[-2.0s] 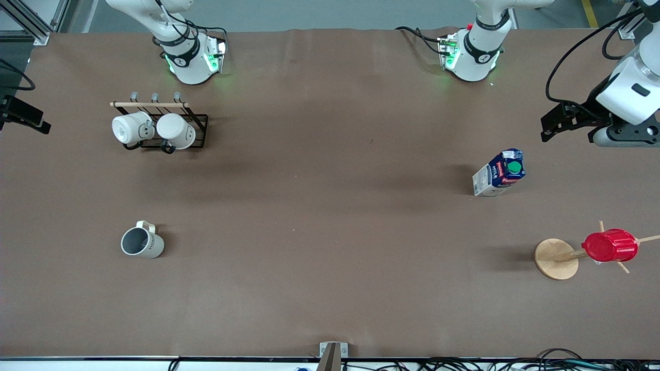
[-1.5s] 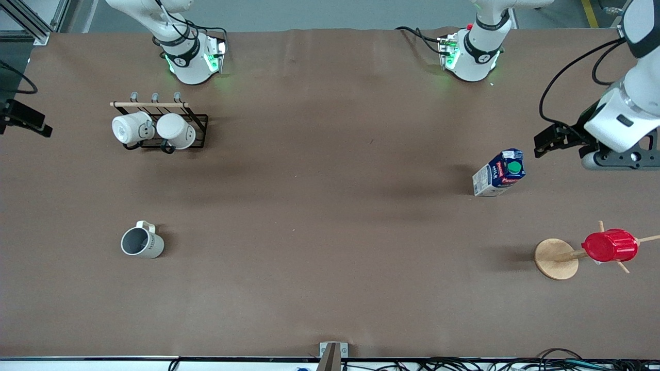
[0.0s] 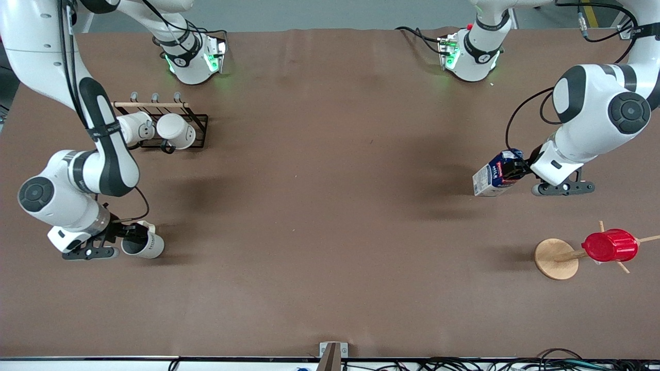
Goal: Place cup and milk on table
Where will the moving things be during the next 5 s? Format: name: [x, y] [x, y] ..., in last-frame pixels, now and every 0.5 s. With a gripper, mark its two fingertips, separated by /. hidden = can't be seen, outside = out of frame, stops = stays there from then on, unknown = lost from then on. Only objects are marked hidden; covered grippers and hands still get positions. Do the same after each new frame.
grey mug: [142, 240] [147, 238] [153, 237] [196, 225] [267, 206] [305, 196] [315, 194] stops
blue and white milk carton: [498, 173] [498, 173] [498, 173] [498, 173] [497, 174] [498, 179] [501, 188] [491, 199] [467, 209] [426, 202] [386, 196]
robot's left gripper: [506, 177]/[536, 176] [502, 174]/[531, 173] [499, 171]/[527, 170] [499, 170]/[523, 169] [504, 170]/[515, 169] [505, 171]/[516, 170] [510, 179]/[522, 178] [505, 197]/[518, 197] [474, 206]/[487, 207] [427, 202]/[439, 203] [385, 187]/[397, 188]
robot's right gripper: [114, 240]/[143, 238] [130, 241]/[139, 241] [134, 238]/[135, 238] [187, 228]/[188, 229] [268, 198]/[269, 199] [304, 190]/[305, 191] [311, 186]/[313, 187] [306, 184]/[318, 191] [241, 188]/[268, 205] [74, 164]/[109, 176] [2, 126]/[45, 130]

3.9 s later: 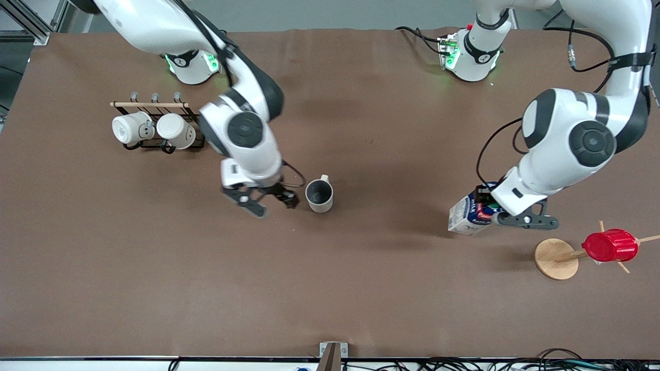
blue and white milk carton: [474, 210] [434, 204] [393, 197] [366, 200] [354, 195] stops
robot's left gripper: [482, 205]/[494, 206] [434, 203]/[447, 205] [391, 188]/[403, 190] [365, 192]/[376, 193] [351, 187]/[362, 188] [352, 185]/[363, 185] [346, 184]/[368, 184] [344, 183]/[375, 183] [386, 186]/[422, 183] [455, 173]/[494, 170] [513, 156]/[554, 156]
robot's right gripper: [265, 188]/[290, 203] [101, 171]/[136, 184] [7, 128]/[50, 133] [3, 127]/[45, 131] [5, 128]/[48, 131] [5, 128]/[48, 131] [5, 128]/[48, 131] [9, 128]/[53, 130] [30, 124]/[73, 124] [28, 116]/[72, 117] [25, 114]/[69, 115]

